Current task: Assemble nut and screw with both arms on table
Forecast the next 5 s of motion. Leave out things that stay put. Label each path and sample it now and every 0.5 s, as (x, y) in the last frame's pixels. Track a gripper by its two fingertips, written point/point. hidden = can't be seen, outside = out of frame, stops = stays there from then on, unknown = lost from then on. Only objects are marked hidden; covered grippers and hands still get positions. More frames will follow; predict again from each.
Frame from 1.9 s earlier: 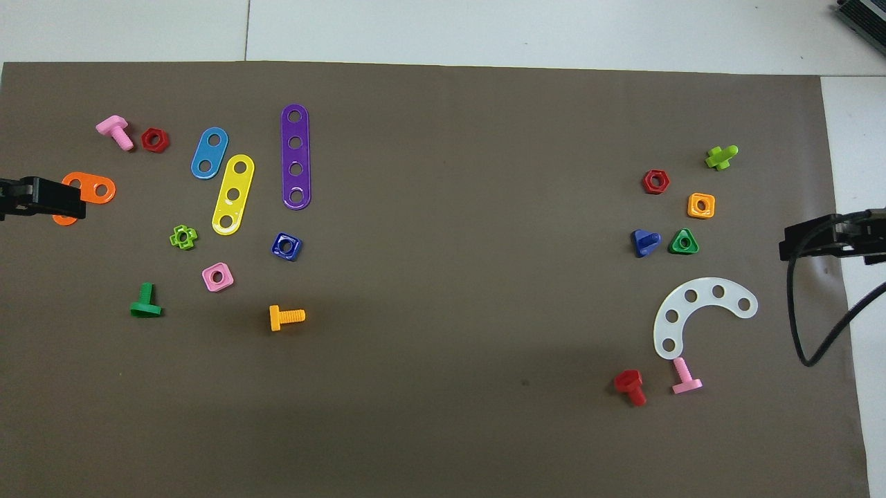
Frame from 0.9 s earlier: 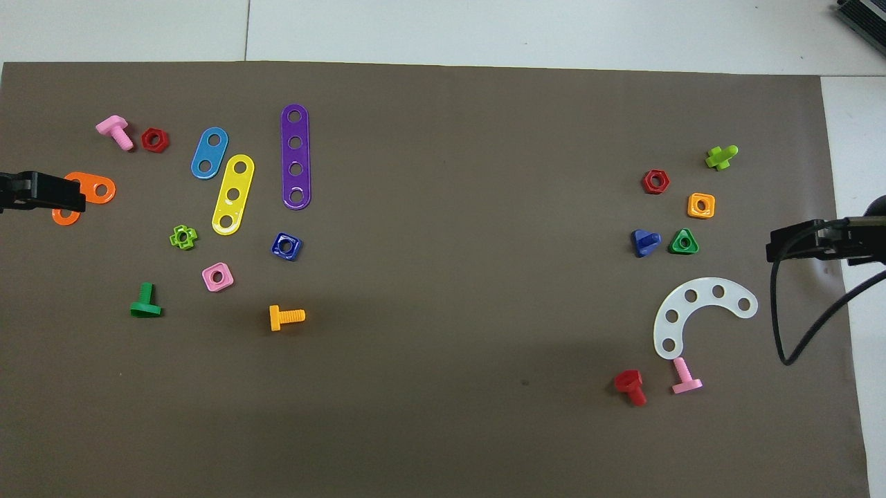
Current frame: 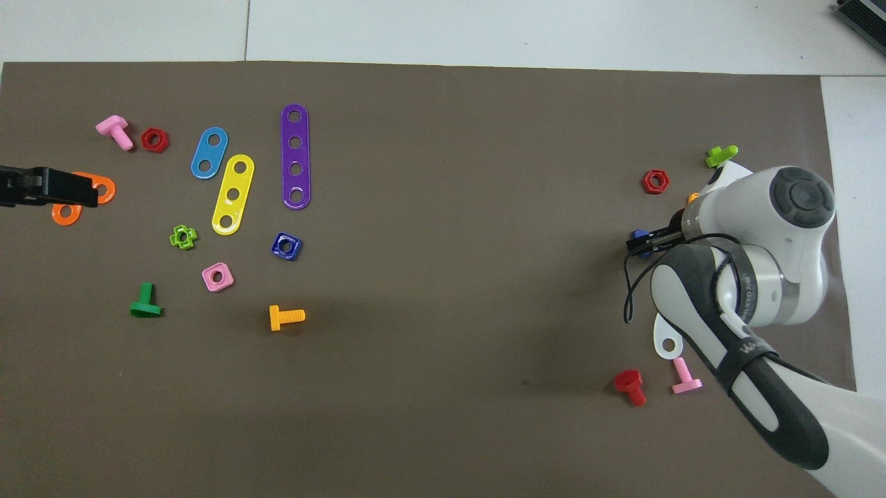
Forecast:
blue triangular-head screw: (645, 242) (645, 242) (647, 239) (625, 221) (591, 198) hidden hidden hidden (404, 241) stops
robot's left gripper: (83, 194)/(4, 195) (60, 193)/outside (57, 193)/outside (71, 204)/outside (115, 221)/(48, 216) (199, 220)/(143, 212) (249, 230)/(200, 221) (288, 234)/(247, 221) (295, 235)/(259, 220) (298, 242)/(264, 226) (299, 247)/(268, 232)
robot's right gripper: (681, 232)/(635, 244) (663, 239)/(640, 245) (655, 242)/(646, 245) (655, 224)/(645, 226) (530, 200)/(519, 200) (432, 228)/(421, 227) (411, 232)/(401, 231) (418, 244)/(394, 243) (485, 215)/(430, 205) (661, 190)/(597, 180) (805, 234)/(736, 227)

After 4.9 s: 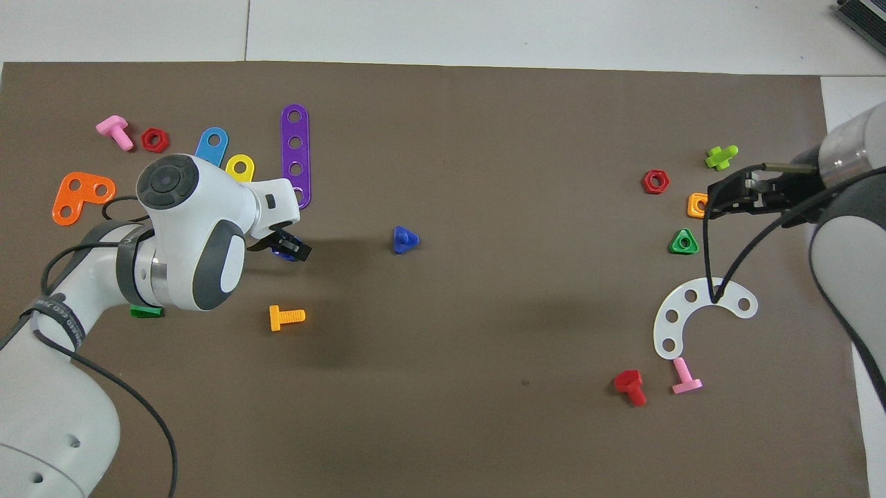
blue square nut: (287, 246) (287, 246) (289, 247) (296, 235) (353, 233) (392, 237) stops
robot's left gripper: (299, 246)/(267, 230) (298, 248)/(270, 233) (294, 245)/(274, 234) (300, 233)/(278, 225) (367, 224)/(342, 222) (408, 234)/(383, 234) (410, 226)/(385, 227) (410, 226)/(385, 226) (407, 234)/(383, 234) (417, 222)/(368, 223) (234, 148)/(177, 158)
robot's right gripper: (782, 218)/(712, 211) (852, 263)/(783, 258) outside/(837, 272) (874, 273)/(791, 271) stops

